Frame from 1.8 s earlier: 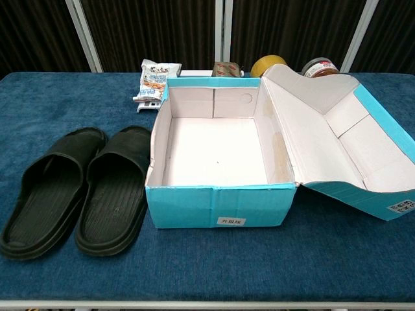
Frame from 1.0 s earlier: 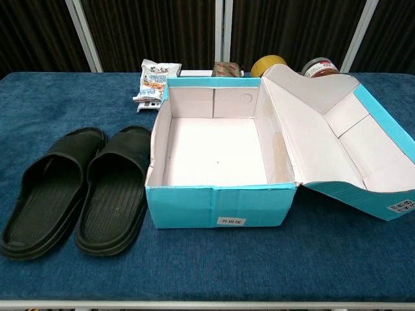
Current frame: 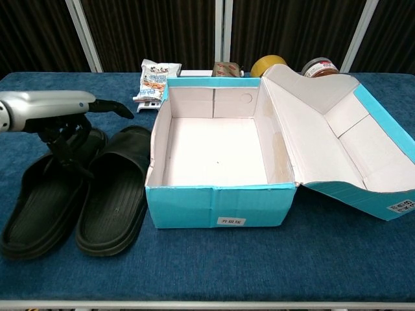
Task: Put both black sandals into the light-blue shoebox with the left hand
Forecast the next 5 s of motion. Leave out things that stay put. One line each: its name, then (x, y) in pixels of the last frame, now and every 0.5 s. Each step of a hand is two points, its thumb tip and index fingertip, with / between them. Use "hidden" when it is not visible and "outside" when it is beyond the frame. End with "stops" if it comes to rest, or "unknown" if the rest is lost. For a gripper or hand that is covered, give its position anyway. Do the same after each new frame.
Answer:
black sandal: (117, 190) (117, 190) (92, 184) (71, 157) (100, 106) (194, 90) (222, 90) (233, 105) (241, 125) (243, 144) (243, 148)
black sandal: (52, 194) (52, 194) (40, 192) (33, 191) stops
left robot hand: (93, 177)/(134, 117) (109, 185)/(143, 132) (94, 158)/(121, 127) (78, 118)/(99, 100) (108, 67)/(118, 46) (202, 54)/(200, 34) (216, 59)/(220, 33) (222, 78)/(227, 48) (230, 102)/(233, 72) (232, 121)/(236, 93) (230, 125)/(236, 74)

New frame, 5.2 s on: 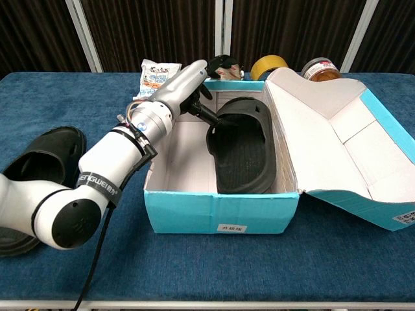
black sandal: (34, 191) (34, 191) (34, 191) (34, 191) (34, 191) (34, 191) (34, 191) (31, 194) (47, 153) (115, 87) (176, 87)
left robot hand: (230, 126)/(236, 63) (229, 127)/(247, 53) (226, 159)/(264, 82) (230, 186)/(268, 115) (232, 178)/(269, 104) (104, 110)/(135, 34) (30, 163)/(65, 105) (29, 166)/(59, 131) (40, 124)/(56, 91) (97, 56)/(104, 26) (159, 60)/(166, 20)

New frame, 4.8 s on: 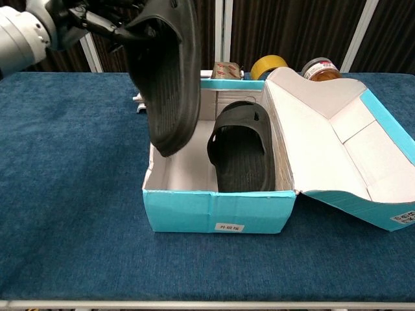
black sandal: (242, 152) (242, 152) (242, 156) (242, 159) (243, 161) (243, 166) stops
black sandal: (167, 73) (187, 103) (190, 128) (192, 150) (194, 153) stops
light-blue shoebox: (276, 154) (276, 154) (275, 157) (274, 159) (273, 161) (276, 167) stops
left robot hand: (148, 39)/(150, 6) (171, 84)/(183, 34) (179, 111)/(187, 67) (185, 134)/(190, 95) (184, 148)/(193, 100) (174, 149)/(204, 90) (149, 133)/(190, 77) (164, 152)/(197, 108) (170, 156)/(200, 111) (144, 135)/(173, 95) (3, 81)/(35, 67)

